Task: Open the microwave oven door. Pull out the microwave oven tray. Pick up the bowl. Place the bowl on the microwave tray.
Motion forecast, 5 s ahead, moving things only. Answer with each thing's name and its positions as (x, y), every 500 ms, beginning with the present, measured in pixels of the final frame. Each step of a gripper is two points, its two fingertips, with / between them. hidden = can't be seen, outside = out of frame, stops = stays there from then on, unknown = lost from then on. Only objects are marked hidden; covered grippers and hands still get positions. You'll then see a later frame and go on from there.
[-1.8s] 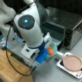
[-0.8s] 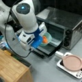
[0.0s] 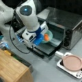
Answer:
light green bowl: (45, 36) (47, 36) (48, 35) (49, 34) (49, 34) stops
orange toy carrot: (46, 37) (48, 36) (49, 35) (50, 35) (50, 35) (50, 35) (50, 35) (50, 35) (50, 35) (50, 35) hidden
gripper: (39, 41)/(39, 41) (41, 39)/(41, 39) (43, 37)/(43, 37) (43, 38)/(43, 38) (42, 40)/(45, 37) (38, 37)/(45, 31) (36, 36)/(43, 30) (39, 41)/(46, 34) (39, 45)/(46, 37) (40, 48)/(47, 40) (42, 51)/(48, 43)

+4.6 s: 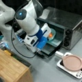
glass oven door: (42, 47) (42, 47) (42, 47) (42, 47) (42, 47) (42, 47) (42, 47) (42, 47) (42, 47) (42, 45) (43, 40)
gripper: (41, 49)/(47, 40) (42, 52)/(49, 44) (43, 54)/(49, 46) (44, 56)/(49, 47) (45, 57)/(50, 48) (47, 59)/(52, 50) (48, 60)/(53, 50) (48, 57)/(52, 48) (46, 55)/(50, 46) (47, 52)/(52, 43) (48, 50)/(53, 41)

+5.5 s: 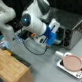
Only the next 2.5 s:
glass oven door: (44, 36) (48, 34) (49, 33) stops
gripper: (51, 42)/(57, 33) (54, 35)/(60, 27) (50, 28)/(57, 20) (42, 26)/(50, 18) (38, 27)/(46, 18) (34, 30)/(43, 23)

